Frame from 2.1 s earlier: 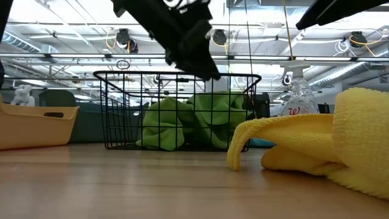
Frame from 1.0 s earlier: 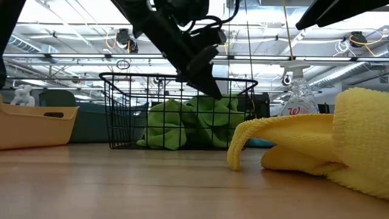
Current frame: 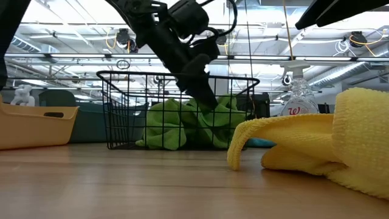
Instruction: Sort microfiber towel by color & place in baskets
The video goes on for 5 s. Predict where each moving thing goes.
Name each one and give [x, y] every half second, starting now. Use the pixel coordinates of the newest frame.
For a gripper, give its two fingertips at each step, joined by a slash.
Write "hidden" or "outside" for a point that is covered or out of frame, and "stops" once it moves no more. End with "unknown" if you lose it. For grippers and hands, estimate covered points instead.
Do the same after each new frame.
yellow microfiber towel: [333, 144] [333, 144] [333, 144] [333, 144] [333, 144] [333, 144] [330, 141] [326, 138] [322, 135] [304, 94] [287, 52]
robot's left gripper: [216, 107]/[216, 107] [218, 96]/[218, 96] [213, 102]/[213, 102] [211, 128]/[211, 128] [212, 95]/[212, 95] [209, 30]/[209, 30] [196, 11]/[196, 11] [200, 11]/[200, 11] [204, 5]/[204, 5] outside outside
robot's right gripper: [316, 25]/[298, 29] [316, 25]/[298, 29] [315, 25]/[297, 28] [313, 23]/[296, 26] [313, 24]/[296, 27] [357, 51]/[321, 58] outside/[377, 89] outside/[344, 156] [370, 162]/[363, 161] [335, 60]/[333, 60] [308, 10]/[306, 10]

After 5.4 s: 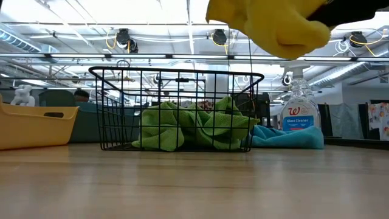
yellow microfiber towel: [272, 19] [269, 27] [267, 29] [266, 26] [265, 23] [205, 15] [142, 30] [124, 60] [115, 93] [113, 106] [114, 113]
robot's left gripper: outside [256, 1]/outside [254, 24]/[283, 11] [273, 17]/[282, 11] [266, 6]/[267, 5] [205, 9]/[206, 9] [142, 18]/[143, 18] [119, 76]/[120, 77] [118, 91]/[120, 92] [113, 95]/[120, 99] [114, 93]/[124, 94]
robot's right gripper: [301, 28]/[300, 28] [293, 31]/[292, 31] [290, 33]/[289, 33] [294, 13]/[292, 13] [302, 24]/[290, 28] [307, 40]/[291, 44] [312, 50]/[295, 53] stops

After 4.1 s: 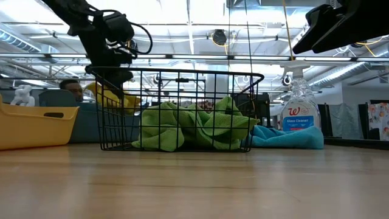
yellow microfiber towel: [113, 99] [114, 107] [114, 115] [114, 120] stops
yellow microfiber towel: hidden hidden hidden hidden hidden hidden hidden hidden [232, 92] [249, 64] [272, 27]
robot's left gripper: [117, 93]/[120, 94] [111, 95]/[119, 100] [120, 92]/[130, 91] [147, 60]/[158, 57] [149, 60]/[159, 56] [157, 60]/[167, 56] [157, 59]/[168, 55] [158, 59]/[168, 55] [166, 52]/[176, 45] [196, 29]/[207, 19] outside
robot's right gripper: [312, 51]/[295, 53] [312, 51]/[295, 53] [304, 51]/[291, 51] [278, 52]/[280, 38] [240, 59]/[241, 51] [239, 112]/[240, 109] [230, 134]/[231, 132] [228, 144]/[228, 144] [234, 100]/[234, 100] outside outside

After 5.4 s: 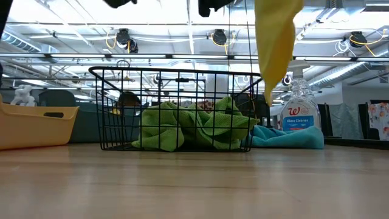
yellow microfiber towel: [277, 30] [266, 27] [256, 24] [250, 26] [258, 34] [259, 39] [249, 41] [264, 30] [270, 32] [274, 26] [276, 16]
robot's right gripper: outside outside outside/[302, 6] outside outside outside/[256, 8] [246, 10]/[246, 11] outside outside outside outside

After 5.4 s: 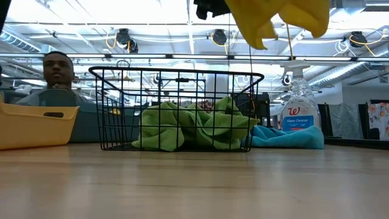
yellow microfiber towel: [277, 9] [281, 7] [272, 5] [268, 5] [268, 5] [272, 6] [266, 11] [263, 26] [263, 22] [263, 18] [261, 17]
robot's left gripper: [260, 3]/outside outside outside outside outside outside outside outside outside outside outside
robot's right gripper: outside outside outside outside/[281, 4] outside outside outside [273, 3]/[272, 3] outside outside outside

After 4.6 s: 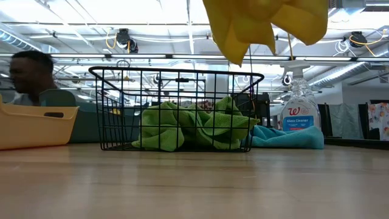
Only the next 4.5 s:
yellow microfiber towel: [263, 17] [261, 17] [258, 17] [250, 14] [234, 10] [168, 33] [105, 56] [85, 83] [99, 96] [101, 108]
robot's left gripper: outside outside outside outside outside [185, 21]/[187, 21] [117, 44]/[118, 45] [104, 80]/[105, 81] [117, 93]/[118, 95] [107, 95]/[113, 104]
robot's right gripper: outside outside outside [268, 0]/[261, 6] [293, 6]/[287, 9] outside/[303, 7] outside/[301, 9] [316, 5]/[299, 15] stops

